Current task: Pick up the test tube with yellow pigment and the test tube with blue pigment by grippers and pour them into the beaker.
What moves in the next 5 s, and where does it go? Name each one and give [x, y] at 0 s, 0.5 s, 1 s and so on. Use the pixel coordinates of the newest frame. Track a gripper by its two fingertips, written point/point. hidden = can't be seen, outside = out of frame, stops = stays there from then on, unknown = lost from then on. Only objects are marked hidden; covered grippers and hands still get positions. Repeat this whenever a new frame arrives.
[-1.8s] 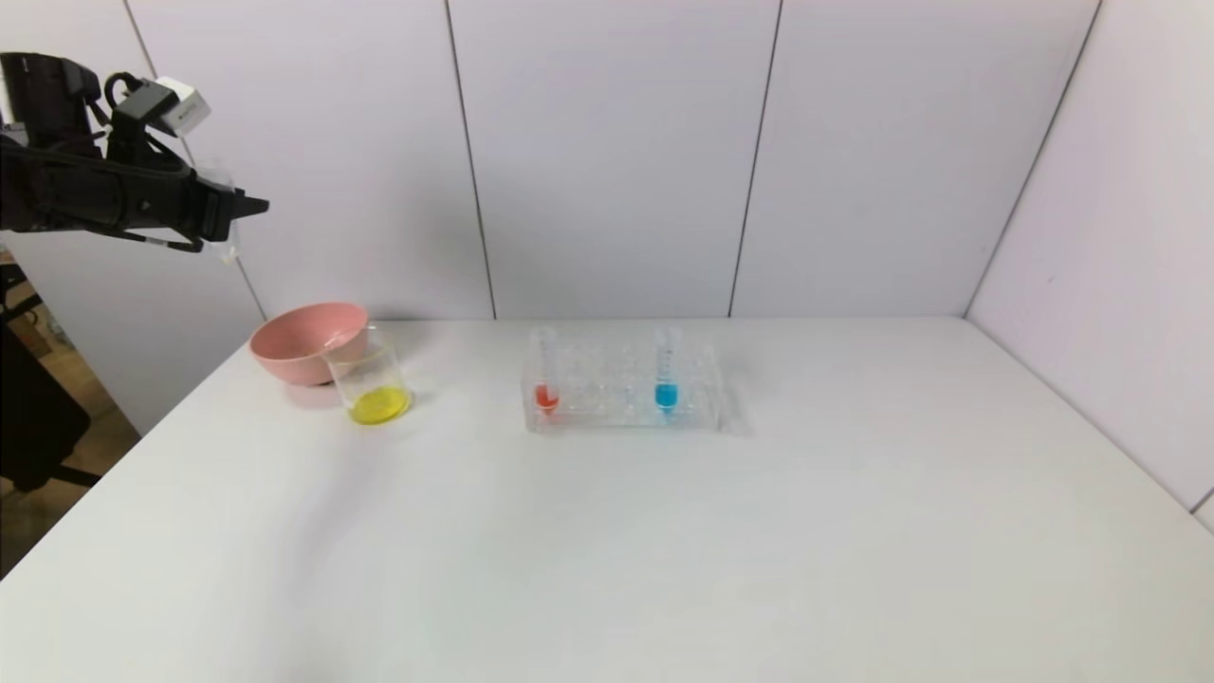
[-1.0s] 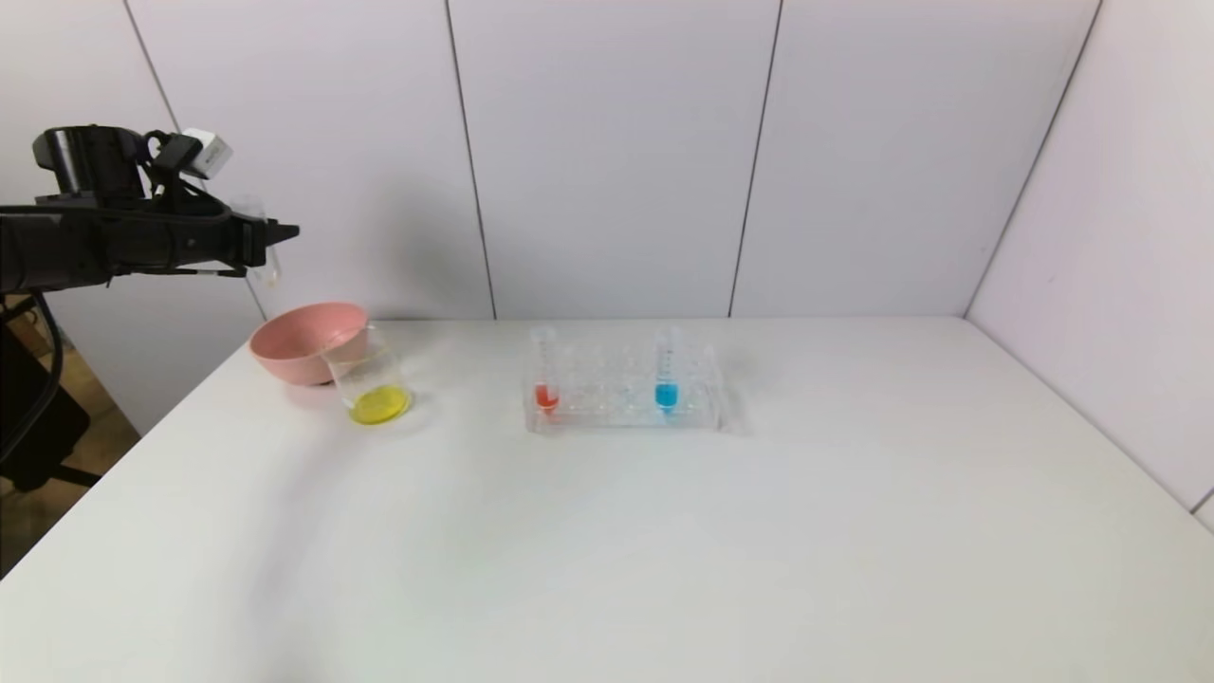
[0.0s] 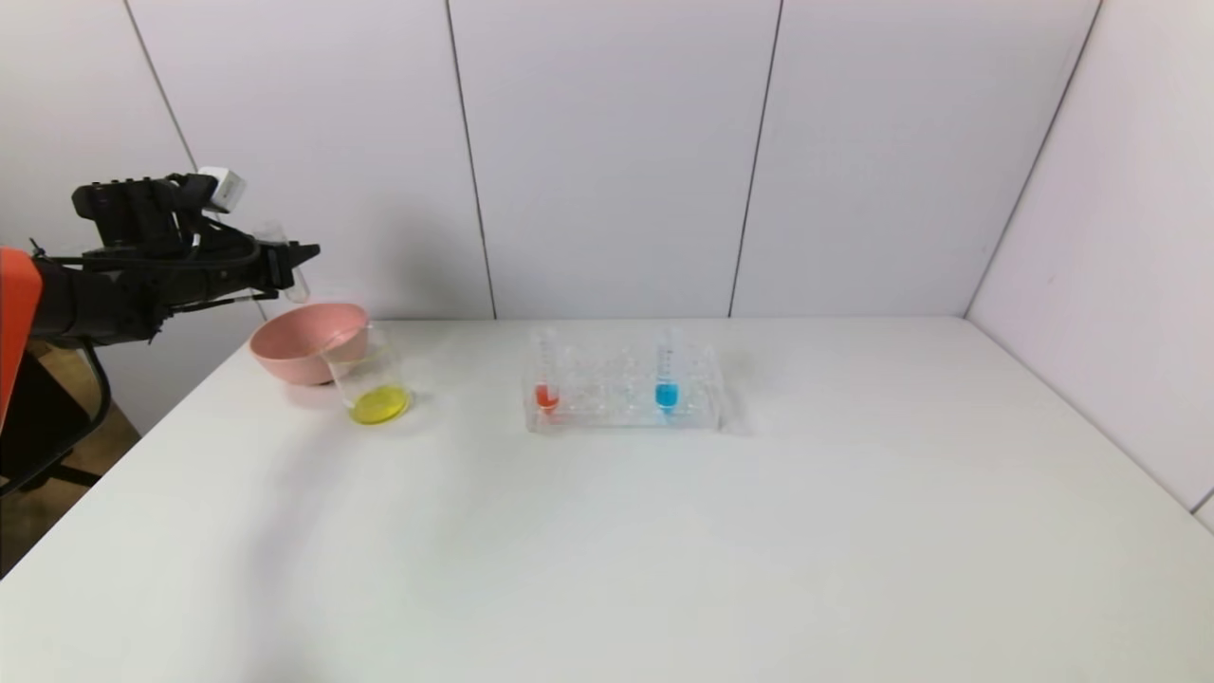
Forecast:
empty clear test tube: [283, 264] [289, 283] [324, 338] [328, 345] [328, 345] [328, 345] [328, 345] hidden hidden [328, 345] hidden
robot's left gripper: [292, 238]/[309, 240] [292, 254]/[310, 256] [275, 251]/[323, 256] [222, 184]/[295, 194] [157, 151]/[257, 158] [194, 161]/[293, 147] [309, 208]/[401, 188] [419, 269]/[520, 267] [507, 295]/[610, 298] [591, 316]/[685, 328] [619, 340]/[703, 353]

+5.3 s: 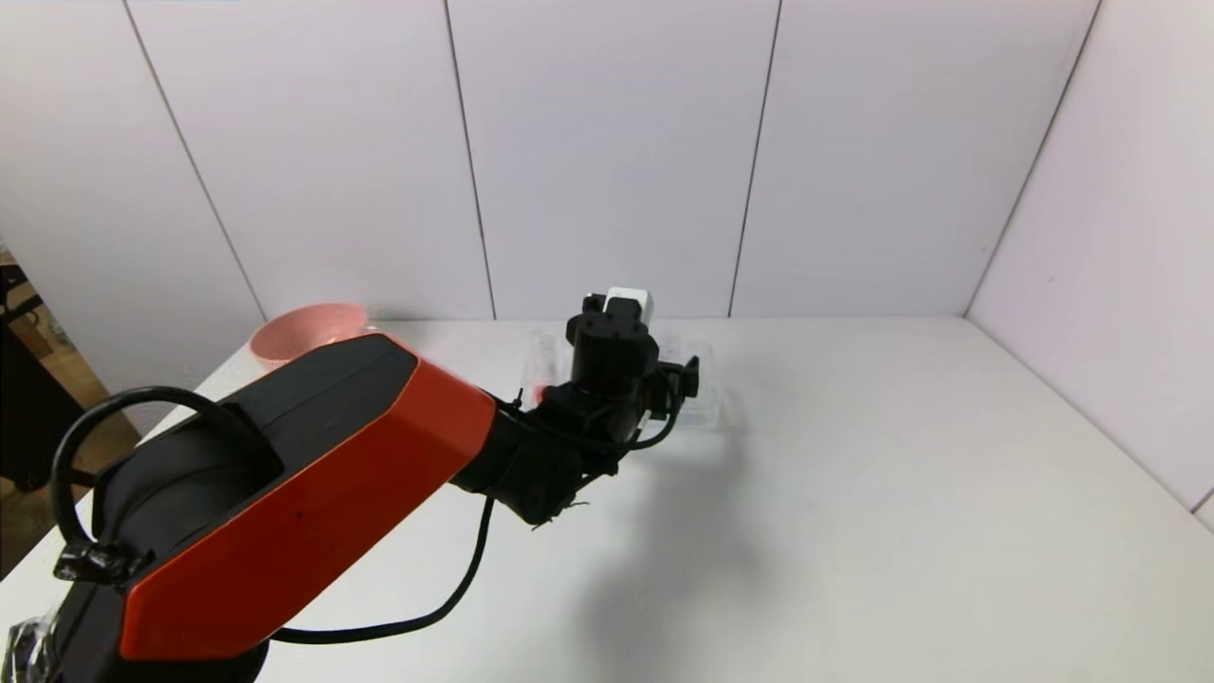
test tube for blue pigment: [666, 374] [666, 374] hidden hidden hidden hidden hidden hidden [453, 211] [288, 215] [218, 230]
robot's left gripper: [619, 340]/[697, 351] [619, 341]/[695, 349] [630, 340]/[686, 346] [653, 333]/[671, 335] [651, 315]/[671, 316] [657, 297]/[677, 299] [665, 285]/[685, 286] [614, 228]/[635, 229] [436, 175]/[458, 174] [259, 190]/[282, 187] [196, 205]/[219, 202]

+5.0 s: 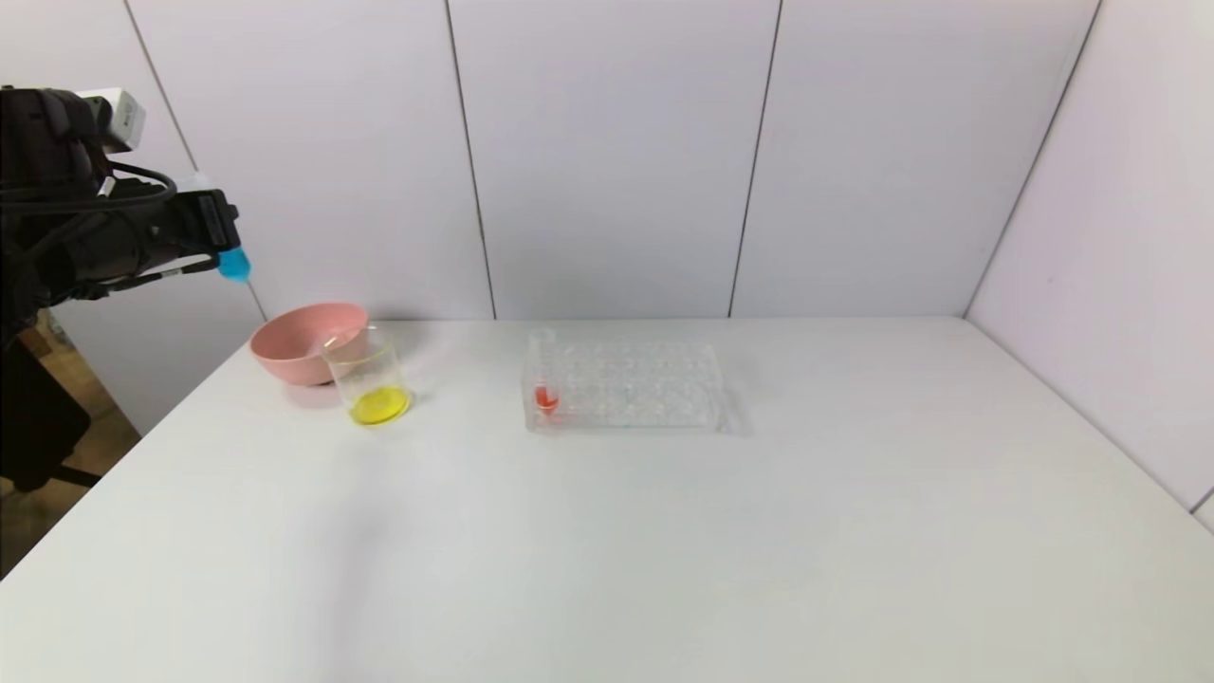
test tube for blue pigment: [218, 230] [204, 249] [228, 243] [244, 255] [241, 271] [246, 282] [253, 292] [260, 302] [266, 312] [271, 316] [277, 319]
robot's left gripper: [196, 205]/[219, 202] [187, 225]/[209, 223] [221, 217]/[240, 222] [248, 230]/[261, 242] [251, 252]/[258, 268] [251, 263]/[254, 282] [275, 269]/[274, 288] [281, 278]/[278, 297] [276, 298]/[272, 317] stops

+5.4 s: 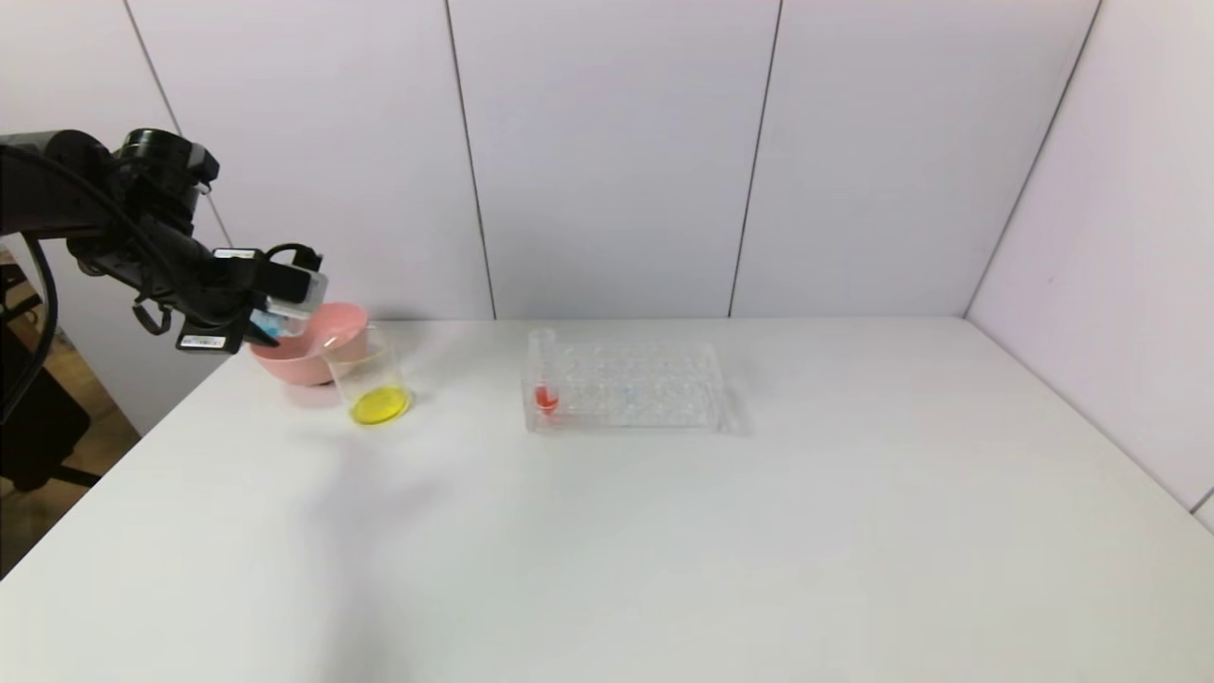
test tube for blue pigment: [281, 323] [295, 327] [304, 331] [311, 331] [314, 329] [315, 327] [316, 323] [318, 316] [322, 312] [309, 304] [270, 287]
robot's left gripper: [275, 310]/[271, 328] [283, 314]/[278, 332] [291, 314]/[286, 332] [291, 313]/[287, 330] [295, 308]/[291, 326] [294, 305]/[289, 323] [295, 299]/[290, 316] [292, 289]/[286, 306] [296, 284]/[288, 301] [281, 278]/[275, 297] [272, 268]/[282, 283]

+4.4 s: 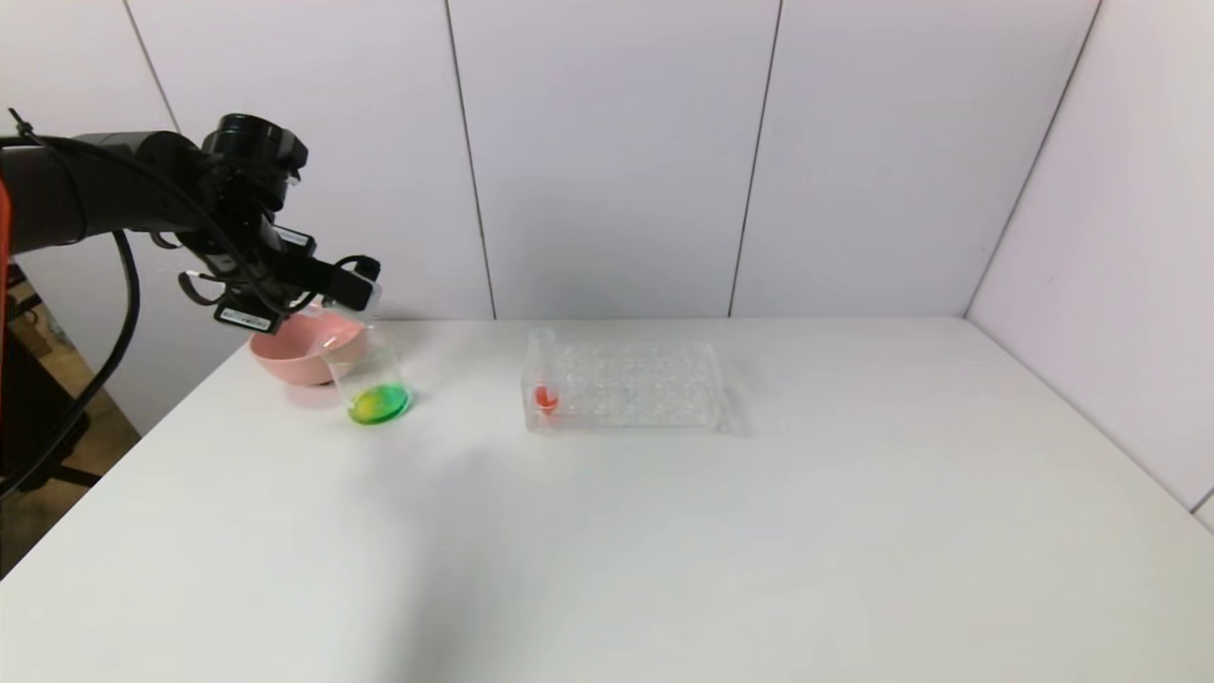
test tube for blue pigment: [317, 307] [278, 291] [255, 283] [265, 291] [295, 310] [326, 341] stops
robot's left gripper: [289, 281]/[282, 299] [272, 272]/[278, 289] [241, 247]/[258, 251] [260, 266]/[277, 265] [284, 282]/[300, 280] [274, 284]/[318, 280] [242, 248]/[311, 244] [76, 85]/[170, 68] outside outside outside

